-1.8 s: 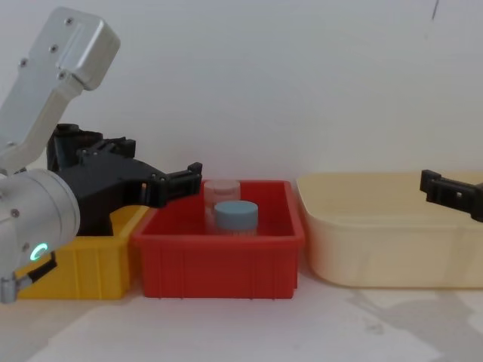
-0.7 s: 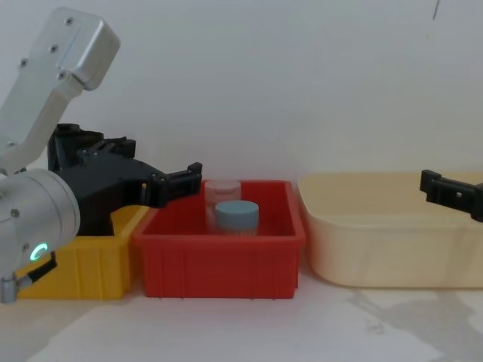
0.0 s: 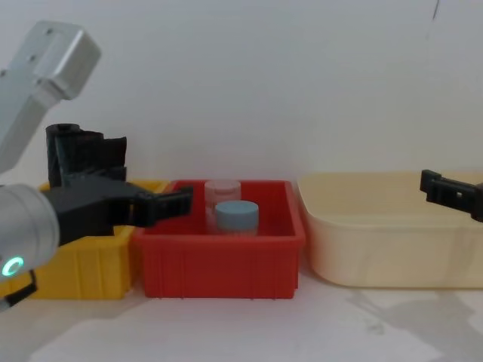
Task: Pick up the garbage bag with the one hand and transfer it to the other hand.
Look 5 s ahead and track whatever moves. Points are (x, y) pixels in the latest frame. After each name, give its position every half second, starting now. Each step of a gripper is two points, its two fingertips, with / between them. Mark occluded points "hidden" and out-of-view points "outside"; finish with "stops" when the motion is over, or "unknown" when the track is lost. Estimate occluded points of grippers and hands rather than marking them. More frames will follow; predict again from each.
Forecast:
black garbage bag roll: (88, 198) (88, 198) (88, 198) (90, 198) (92, 198) (95, 197) (100, 195) (143, 129) (193, 75) (259, 75) (291, 81)
left gripper: (123, 176)/(190, 200) (76, 175)/(142, 189) (58, 166)/(122, 173) (67, 166)/(129, 173) (76, 167)/(136, 173) (87, 167)/(132, 172) (98, 167)/(125, 171) (139, 97)/(166, 97) (186, 40)/(212, 36) (254, 38)/(277, 32) (287, 42)/(307, 37)
right gripper: (423, 182)/(481, 169) (423, 182)/(481, 169) (423, 182)/(481, 169) (423, 182)/(481, 169) (423, 182)/(481, 169) (423, 182)/(481, 169) (423, 182)/(481, 169) (423, 182)/(481, 169) (423, 182)/(481, 169) (423, 181)/(481, 168) (404, 170)/(467, 157)

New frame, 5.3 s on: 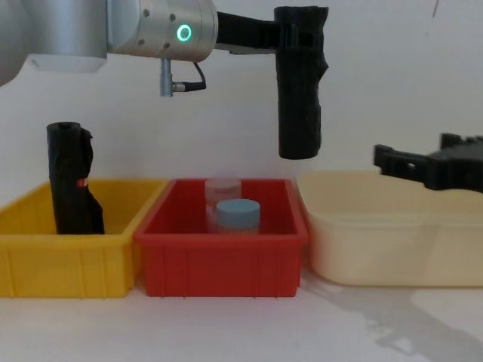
black garbage bag roll: (300, 82) (306, 82) (307, 83) (307, 83) (307, 83) (306, 83) (303, 81) (299, 83) (327, 82) (381, 81) (448, 136)
left gripper: (297, 43)/(317, 38) (302, 43)/(322, 38) (303, 43)/(323, 38) (303, 44)/(324, 38) (303, 44)/(324, 38) (303, 44)/(324, 38) (303, 44)/(324, 38) (285, 51)/(332, 44) (281, 45)/(334, 36) (262, 38)/(316, 27) (238, 33)/(292, 20)
right gripper: (377, 156)/(444, 143) (324, 144)/(385, 124) (309, 137)/(361, 114) (293, 133)/(343, 111) (274, 132)/(325, 112) (263, 127)/(314, 110) (265, 121)/(294, 113) (266, 120)/(291, 112) (297, 112)/(323, 106) (351, 107)/(377, 102) (396, 106)/(437, 102)

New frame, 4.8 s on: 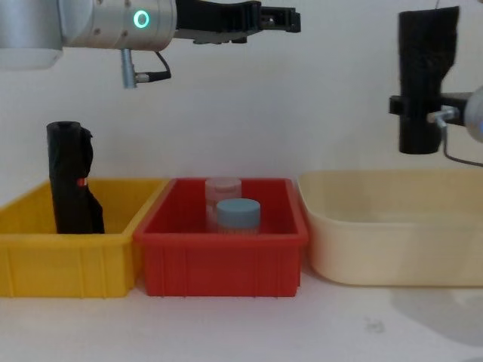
black garbage bag roll: (424, 81) (481, 219) (481, 232) stops
left gripper: (244, 34)/(298, 21) (229, 32)/(282, 17) (223, 31)/(277, 17) stops
right gripper: (392, 105)/(419, 100) (403, 107)/(465, 106) (384, 84)/(439, 87) (336, 94)/(383, 90) (259, 149)/(306, 138) (222, 166)/(266, 153) (212, 180)/(253, 166) (202, 195)/(240, 180) (207, 207)/(244, 190) (214, 213)/(251, 195) (212, 219)/(247, 202)

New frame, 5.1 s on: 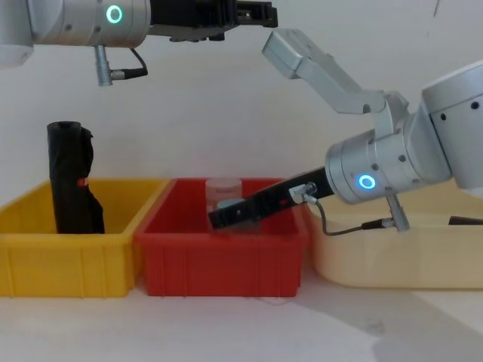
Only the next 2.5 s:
toothpick jar with blue lid: (238, 236) (234, 235) (240, 211) (298, 215) (355, 218) (413, 222)
right gripper: (211, 220)/(245, 204) (214, 216)/(229, 207) (220, 190)/(235, 183) (273, 158)/(299, 153) (326, 127)/(364, 123) (379, 95)/(429, 94)

